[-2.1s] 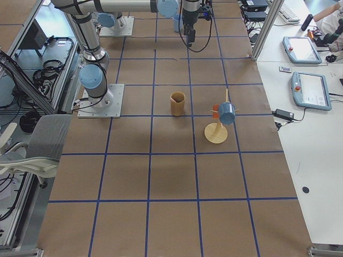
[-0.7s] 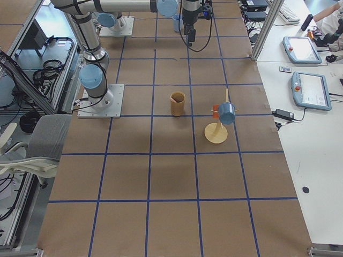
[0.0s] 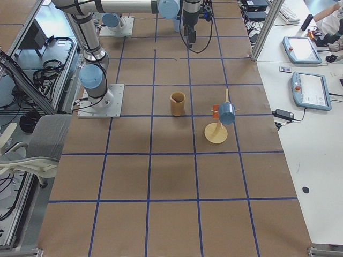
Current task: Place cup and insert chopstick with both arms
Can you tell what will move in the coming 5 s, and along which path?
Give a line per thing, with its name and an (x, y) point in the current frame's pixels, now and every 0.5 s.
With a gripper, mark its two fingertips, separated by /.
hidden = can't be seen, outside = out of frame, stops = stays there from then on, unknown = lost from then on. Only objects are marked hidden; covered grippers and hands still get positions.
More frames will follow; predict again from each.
light blue cup: (177, 23) hidden hidden (188, 28) (197, 43) (201, 50) stops
pink chopstick: (176, 104) (176, 104) (176, 104) (176, 104) hidden hidden hidden hidden (181, 95) (183, 81) (187, 56)
robot's left gripper: (178, 14)/(178, 21) (177, 23)/(176, 26) (180, 23)/(180, 23) (188, 32)/(188, 32) (198, 46)/(198, 46) (200, 51)/(200, 52) (202, 32)/(201, 39) (185, 7)/(183, 15) outside outside outside
robot's right gripper: (186, 37)/(190, 48) (185, 47)/(192, 57) (179, 68)/(189, 79) (167, 88)/(175, 101) (166, 95)/(173, 107) (168, 98)/(172, 106) (169, 100)/(172, 105) (171, 102)/(171, 103) (170, 96)/(171, 97) (173, 71)/(174, 72) (176, 41)/(176, 42)

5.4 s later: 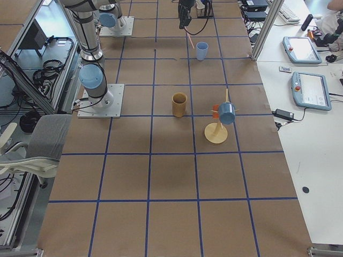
pink chopstick: (190, 37) (193, 36) (196, 36) (196, 40) (197, 44) (197, 47) stops
robot's right gripper: (181, 28)/(182, 29) (186, 25)/(186, 26) (187, 27)/(188, 28) (188, 33)/(189, 33) (189, 35)/(189, 36) (189, 34)/(190, 38) (190, 31)/(193, 37) (187, 35)/(191, 42) (183, 38)/(187, 46) (186, 34)/(190, 45) (186, 27)/(190, 37)

